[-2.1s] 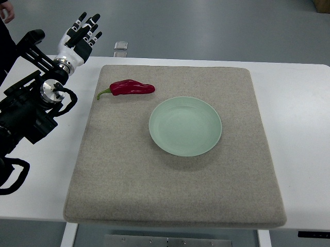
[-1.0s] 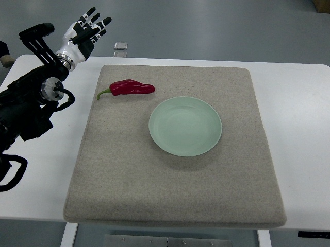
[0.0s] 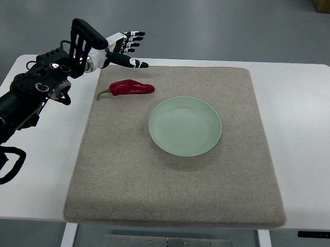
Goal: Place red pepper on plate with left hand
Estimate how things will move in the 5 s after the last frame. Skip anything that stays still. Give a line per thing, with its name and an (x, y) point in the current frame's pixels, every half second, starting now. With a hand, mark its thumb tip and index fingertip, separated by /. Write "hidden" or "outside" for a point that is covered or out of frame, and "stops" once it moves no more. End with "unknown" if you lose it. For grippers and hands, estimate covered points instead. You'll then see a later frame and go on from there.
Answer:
red pepper: (129, 87) (129, 87) (129, 87) (129, 87) (129, 87) (128, 94) (128, 98) (145, 90) (172, 89) (189, 105) (195, 117)
black and white robot hand: (147, 66)/(144, 33) (132, 80)/(142, 48) (126, 97)/(143, 67) (126, 104)/(145, 75) (127, 108)/(146, 81) (129, 104)/(141, 90) (130, 103)/(138, 94) (147, 96)/(155, 86) (173, 95)/(182, 86) (189, 110)/(199, 102) (195, 123)/(205, 114)

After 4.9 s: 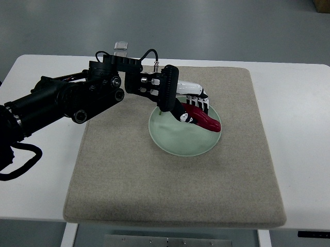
red pepper: (195, 117) (192, 118) (189, 124) stops
black and white robot hand: (195, 122)/(206, 114) (192, 124)/(202, 116) (188, 129)/(205, 116) (174, 114)/(189, 94) (159, 99)/(172, 72) (145, 80)/(152, 48) (129, 40)/(115, 19) (113, 11)/(93, 5) (106, 10)/(91, 10) (101, 13)/(90, 15) (99, 3)/(88, 6)

